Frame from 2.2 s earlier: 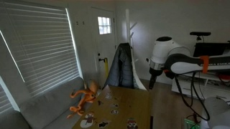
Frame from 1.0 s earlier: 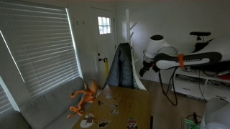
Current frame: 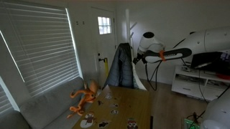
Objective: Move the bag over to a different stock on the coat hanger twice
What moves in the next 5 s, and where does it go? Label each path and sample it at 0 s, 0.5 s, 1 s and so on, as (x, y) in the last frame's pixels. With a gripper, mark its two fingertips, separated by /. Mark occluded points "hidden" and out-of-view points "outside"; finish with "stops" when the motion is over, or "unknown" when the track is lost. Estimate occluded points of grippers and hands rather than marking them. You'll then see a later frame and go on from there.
white tote bag with green print: (136, 78) (136, 78) (136, 78) (136, 78) (136, 78) (136, 78) (139, 75) (140, 72) (137, 71) (140, 74) (142, 77)
gripper: (142, 60)/(135, 63) (140, 52)/(133, 55) (137, 47)/(130, 50) (134, 47)/(128, 50) (132, 47)/(128, 49) (130, 48)/(130, 48) (131, 45)/(130, 45) (131, 39)/(131, 39) (133, 37)/(133, 37) (137, 39)/(137, 39) (138, 44)/(138, 44)

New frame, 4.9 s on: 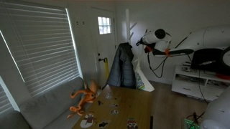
white tote bag with green print: (142, 77) (141, 77) (140, 78) (140, 79) (138, 81) (135, 86) (131, 92) stops
gripper: (138, 43)/(138, 43) (137, 44)/(137, 44) (138, 46)/(138, 46) (137, 48)/(137, 48) (133, 50)/(133, 51) (132, 52)/(131, 52) (133, 53)/(130, 56) (137, 52)/(132, 56) (142, 54)/(137, 58) (144, 58)/(139, 62) (144, 61)/(139, 65)

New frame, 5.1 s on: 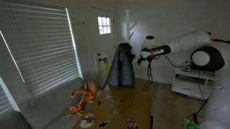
white tote bag with green print: (131, 92) (131, 92) (131, 92) (131, 92) (131, 92) (132, 92) (132, 92) (134, 90) (136, 89) (139, 88) (142, 86)
gripper: (143, 61)/(139, 65) (142, 67)/(137, 70) (140, 69)/(135, 72) (137, 69)/(132, 71) (133, 70)/(131, 71) (132, 70)/(132, 70) (133, 68)/(132, 68) (134, 66)/(133, 66) (136, 63)/(136, 63) (139, 60)/(139, 60) (142, 56)/(142, 56)

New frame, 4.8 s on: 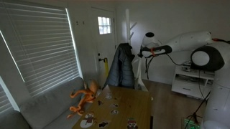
white tote bag with green print: (141, 86) (145, 85) (144, 85) (145, 83) (148, 79) (143, 76) (142, 76) (140, 76) (135, 76) (135, 76) (137, 76)
gripper: (141, 57)/(141, 57) (143, 56)/(142, 56) (142, 56)/(142, 56) (145, 54)/(144, 54) (145, 48)/(144, 48) (142, 47)/(141, 47) (138, 47)/(138, 47) (136, 47)/(135, 47) (132, 48)/(132, 48) stops

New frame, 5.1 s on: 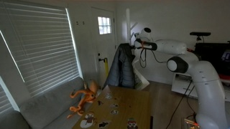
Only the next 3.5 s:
white tote bag with green print: (137, 76) (137, 76) (137, 76) (137, 78) (136, 82) (134, 87) (133, 90) (133, 90)
gripper: (133, 48)/(133, 48) (135, 48)/(135, 48) (134, 48)/(134, 49) (132, 49)/(132, 49) (134, 47)/(133, 50) (138, 46)/(135, 50) (144, 50)/(140, 53) (151, 53)/(145, 55)

